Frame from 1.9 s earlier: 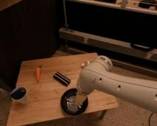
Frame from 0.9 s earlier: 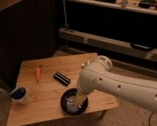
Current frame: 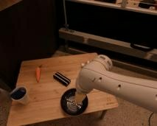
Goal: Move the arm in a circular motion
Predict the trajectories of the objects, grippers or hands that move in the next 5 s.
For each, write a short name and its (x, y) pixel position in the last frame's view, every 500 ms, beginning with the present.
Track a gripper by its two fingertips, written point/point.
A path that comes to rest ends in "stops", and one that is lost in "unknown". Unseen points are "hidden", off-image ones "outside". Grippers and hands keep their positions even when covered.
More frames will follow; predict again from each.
robot's right gripper: (76, 100)/(77, 78) (62, 88)/(60, 66) (58, 68)/(55, 48) (74, 61)/(74, 44) (94, 68)/(97, 51) (109, 84)/(112, 65) (106, 98)/(107, 75) (83, 103)/(81, 77) (59, 94)/(52, 69) (48, 75)/(41, 52) (60, 62)/(57, 42)

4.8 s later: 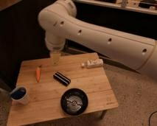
robot's right gripper: (53, 65)/(49, 44) (72, 62)/(72, 43) (92, 68)/(95, 50) (110, 80)/(114, 62) (116, 93)/(115, 71) (96, 99)/(92, 75) (73, 93)/(65, 70) (56, 76)/(48, 55) (58, 61)/(54, 43) (72, 60)/(72, 43) (90, 66)/(92, 50)

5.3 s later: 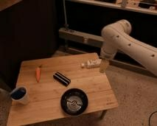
robot's right gripper: (101, 71)/(104, 55) (111, 80)/(111, 62) (99, 89)/(95, 67) (74, 96)/(64, 72) (52, 87)/(39, 64) (51, 73)/(41, 51) (70, 65)/(66, 46) (90, 69)/(91, 51) (108, 78)/(113, 62) (115, 88)/(120, 71) (103, 93)/(104, 73)

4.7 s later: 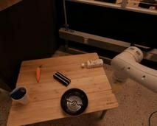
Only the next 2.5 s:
robot's right gripper: (113, 91)/(116, 72) (93, 96)/(92, 74) (67, 102)/(62, 78) (48, 98)/(41, 73) (53, 85)/(48, 62) (70, 72)/(68, 53)

